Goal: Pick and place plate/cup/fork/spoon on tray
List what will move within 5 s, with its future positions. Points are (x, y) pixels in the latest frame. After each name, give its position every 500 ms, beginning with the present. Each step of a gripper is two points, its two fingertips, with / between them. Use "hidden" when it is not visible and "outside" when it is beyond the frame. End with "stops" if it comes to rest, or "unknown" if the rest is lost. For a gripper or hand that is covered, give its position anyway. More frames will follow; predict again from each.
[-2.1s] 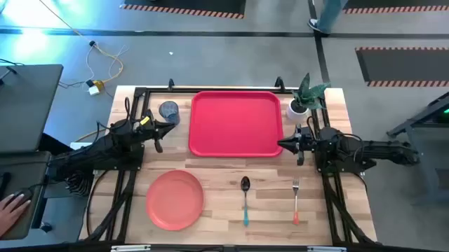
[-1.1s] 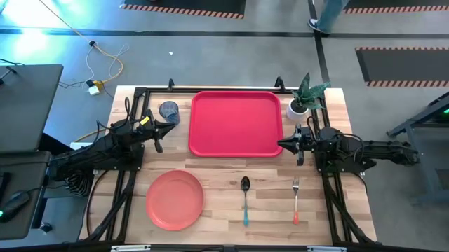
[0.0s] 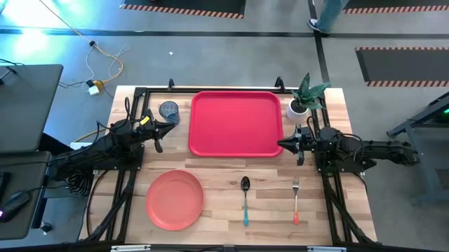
robot's left gripper: (175, 124)/(175, 125) (175, 124)/(175, 125) (175, 124)/(175, 125) (175, 124)/(175, 125) (173, 120)/(173, 121) (173, 120)/(173, 121) (169, 114)/(170, 117) (160, 108)/(161, 112) (163, 119)/(164, 124) (173, 139)/(173, 144) (181, 155)/(179, 160)

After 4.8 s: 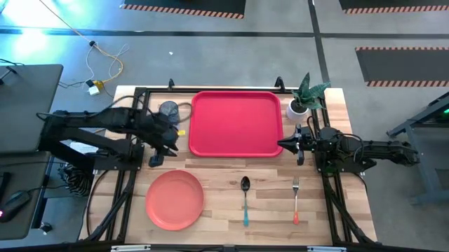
salmon pink plate: (175, 200) (175, 200) (175, 200) (175, 200) (175, 200) (175, 200) (177, 200) (182, 197) (200, 182) (223, 148) (241, 120)
robot's left gripper: (178, 151)/(177, 156) (182, 160)/(181, 165) (184, 166)/(182, 171) (185, 168)/(183, 173) (187, 170)/(186, 174) (187, 171)/(186, 175) (186, 173)/(186, 174) (188, 169)/(188, 169) (203, 155)/(203, 155) (220, 120)/(220, 120) (220, 102)/(220, 102)

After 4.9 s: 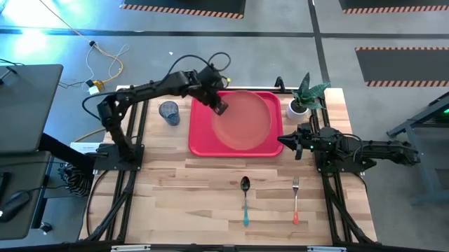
robot's left gripper: (220, 103)/(220, 103) (220, 106)/(220, 106) (220, 109)/(220, 109) (213, 110)/(213, 110) (213, 112)/(213, 112) (214, 110)/(215, 110) (214, 114)/(214, 114) (214, 114)/(214, 114) (213, 113)/(214, 114) (214, 113)/(216, 114) (220, 106)/(221, 106)
robot's right gripper: (277, 139)/(277, 138) (277, 139)/(277, 138) (277, 139)/(277, 138) (277, 139)/(277, 138) (277, 139)/(277, 138) (277, 139)/(277, 138) (277, 139)/(277, 138) (277, 139)/(277, 138) (277, 139)/(277, 138) (278, 136)/(278, 135) (287, 126)/(287, 125)

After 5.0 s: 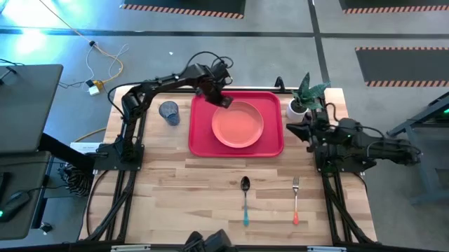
fork with orange handle: (295, 200) (295, 200) (295, 200) (295, 200) (295, 200) (295, 200) (295, 200) (295, 200) (296, 201) (285, 185) (273, 170)
robot's left gripper: (220, 106)/(221, 106) (221, 96)/(222, 97) (215, 96)/(216, 97) (208, 110)/(209, 111) (209, 119)/(210, 121) (210, 125)/(211, 127) stops
robot's right gripper: (287, 126)/(287, 125) (296, 121)/(295, 118) (289, 146)/(289, 146) (283, 175)/(286, 175) (286, 189)/(291, 189) (291, 198)/(297, 198) (294, 199)/(299, 198) (294, 198)/(299, 198) (295, 198)/(296, 198) (284, 193)/(284, 193) (269, 172)/(269, 172)

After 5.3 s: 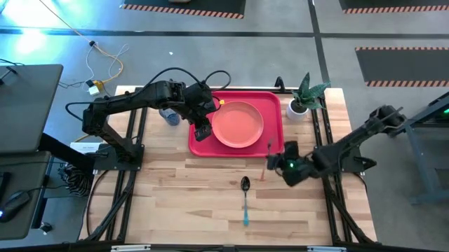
fork with orange handle: (267, 160) (269, 134) (271, 123) (274, 124) stops
robot's right gripper: (267, 155)/(267, 155) (269, 129)/(269, 129) (276, 113)/(276, 113) (275, 119)/(275, 119) (274, 126)/(274, 126) (272, 127)/(272, 127) (272, 124)/(272, 124) stops

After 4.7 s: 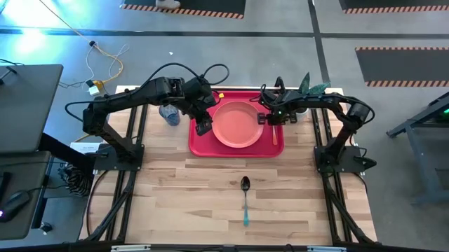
robot's left gripper: (211, 119)/(212, 121) (211, 119)/(212, 121) (211, 119)/(212, 121) (210, 120)/(212, 122) (208, 127)/(210, 128) (207, 131)/(212, 133) (185, 123)/(191, 125) (172, 116)/(178, 118) (172, 111)/(178, 113) (170, 113)/(175, 115) (173, 113)/(174, 113)
robot's right gripper: (271, 125)/(273, 125) (271, 120)/(274, 120) (266, 119)/(269, 119) (264, 128)/(266, 127) (266, 129)/(268, 128) (273, 125)/(274, 124) (276, 128)/(277, 127) (276, 126)/(277, 125) (276, 123)/(278, 122) (277, 120)/(279, 118) (278, 116)/(280, 115)

